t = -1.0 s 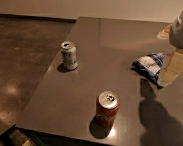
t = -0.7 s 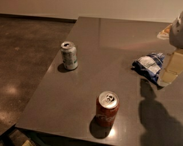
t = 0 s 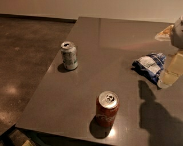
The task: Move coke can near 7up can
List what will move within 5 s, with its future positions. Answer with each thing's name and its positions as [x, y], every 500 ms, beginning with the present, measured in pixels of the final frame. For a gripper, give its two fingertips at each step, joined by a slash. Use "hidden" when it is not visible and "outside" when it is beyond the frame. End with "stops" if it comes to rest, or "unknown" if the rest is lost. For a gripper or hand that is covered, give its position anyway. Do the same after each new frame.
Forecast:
red coke can: [107, 109] [107, 109] [107, 109] [107, 109] [107, 109] [107, 109] [107, 107] [105, 99] [100, 80] [89, 70] [82, 65]
robot gripper: [156, 38]/[160, 86] [142, 46]/[150, 97] [129, 56]/[138, 111] [116, 68]/[126, 127] [107, 75]/[118, 137] [103, 83]/[111, 132] [101, 88]/[106, 122] [98, 84]/[101, 108] [94, 66]/[95, 86] [85, 57]/[83, 74] [79, 53]/[75, 68]

